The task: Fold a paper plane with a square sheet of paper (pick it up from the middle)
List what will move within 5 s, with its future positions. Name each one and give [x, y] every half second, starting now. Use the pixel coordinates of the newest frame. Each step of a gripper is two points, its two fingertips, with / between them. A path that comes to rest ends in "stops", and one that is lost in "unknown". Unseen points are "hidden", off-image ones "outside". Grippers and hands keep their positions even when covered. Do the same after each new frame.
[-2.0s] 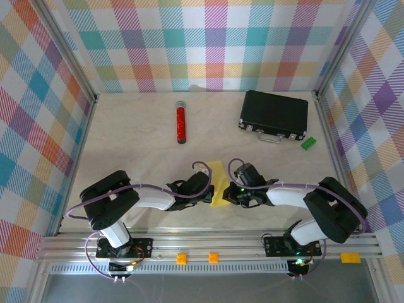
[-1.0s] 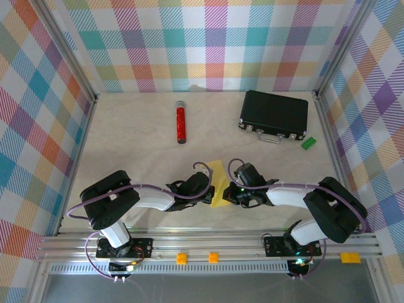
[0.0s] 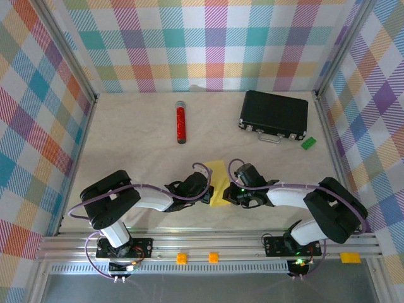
robot's right gripper: [223, 198]/[223, 198] [224, 199]/[225, 199] [224, 199]/[225, 199] [224, 199]/[225, 199] [224, 199]/[224, 199] [224, 199]/[224, 199] [225, 191]/[225, 191] [219, 183]/[219, 183] [221, 187]/[221, 187] [224, 182]/[224, 182] [231, 179]/[231, 179]

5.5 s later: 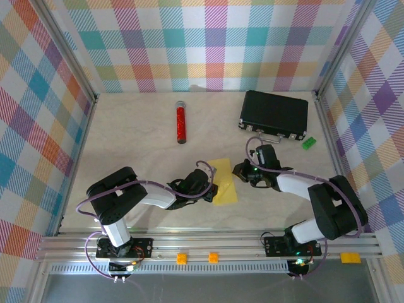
robot's left gripper: [216, 187]/[216, 187] [216, 187]/[216, 187] [214, 187]/[216, 188] [213, 185]/[215, 185] [225, 191]/[226, 191] [224, 194]/[224, 194] [223, 196]/[223, 196] [218, 201]/[219, 201] [211, 207]/[211, 207] [222, 191]/[222, 191] [220, 196]/[220, 196]
robot's right gripper: [232, 172]/[232, 173] [226, 184]/[226, 185] [226, 185]/[226, 185] [225, 184]/[225, 184] [225, 184]/[225, 184] [225, 184]/[225, 184] [225, 184]/[225, 184] [225, 185]/[225, 185] [225, 185]/[225, 185] [225, 185]/[226, 185] [228, 182]/[228, 182]

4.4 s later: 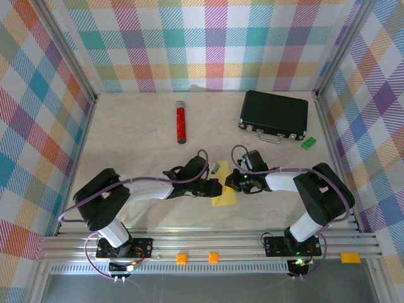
robot's right gripper: [225, 185]/[226, 185] [227, 185]/[227, 185] [220, 189]/[220, 189] [231, 181]/[231, 182] [232, 175]/[232, 175] [227, 180]/[227, 180] [224, 185]/[224, 185] [235, 178]/[235, 178] [226, 187]/[226, 187] stops

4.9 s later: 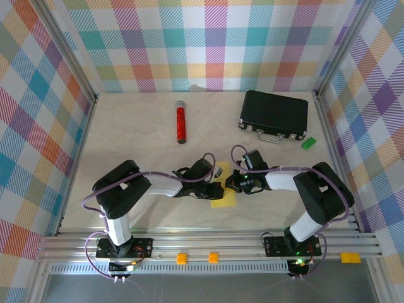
robot's left gripper: [223, 195]/[223, 195] [218, 199]/[218, 199] [215, 198]/[215, 198] [220, 196]/[220, 196] [216, 202]/[216, 202] [213, 202]/[213, 202] [217, 200]/[218, 200] stops
robot's right gripper: [225, 187]/[225, 187] [225, 187]/[225, 187] [225, 187]/[225, 187] [226, 187]/[226, 187] [226, 187]/[226, 187] [226, 187]/[226, 187] [226, 187]/[227, 187] [221, 185]/[221, 186] [231, 182]/[232, 182] [229, 177]/[229, 177] [229, 185]/[229, 185]

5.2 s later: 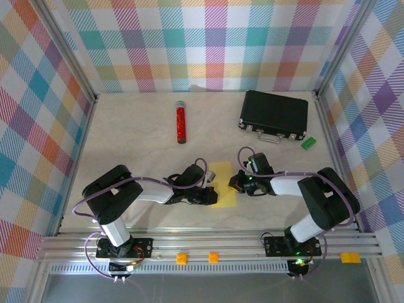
robot's left gripper: [218, 200]/[218, 200] [215, 205]/[215, 205] [210, 207]/[210, 207] [216, 183]/[216, 183] [219, 184]/[219, 184] [215, 190]/[215, 190] stops
robot's right gripper: [229, 185]/[229, 185] [229, 185]/[229, 185] [228, 185]/[229, 185] [235, 178]/[238, 180] [232, 194]/[238, 198] [228, 201]/[235, 205] [223, 195]/[230, 199] [222, 184]/[229, 189] [223, 186]/[226, 188] stops

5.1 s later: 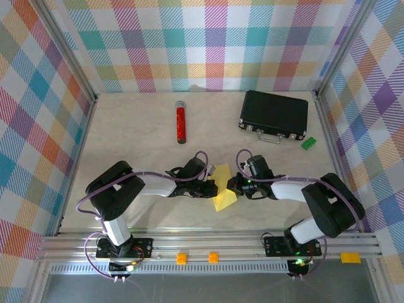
yellow sheet of paper: [222, 186] [237, 173] [243, 180] [222, 183] [222, 183] [222, 182] [222, 183] [221, 183] [220, 183] [217, 182] [215, 181]
robot's left gripper: [217, 192]/[217, 192] [206, 174]/[208, 174] [163, 169]/[167, 167] [166, 175]/[171, 174] [198, 185]/[202, 183] [205, 188]/[211, 185] [208, 187]/[213, 185] [214, 186]/[217, 184] [213, 186]/[213, 186] [210, 180]/[210, 180] [209, 182]/[209, 182]
robot's right gripper: [226, 187]/[226, 188] [235, 168]/[235, 168] [237, 173]/[238, 172] [210, 181]/[220, 179] [229, 182]/[230, 182] [228, 187]/[228, 188] [227, 187]/[228, 188] [228, 187]/[230, 188] [224, 178]/[230, 181] [211, 210]/[218, 198] [210, 198]/[214, 190]

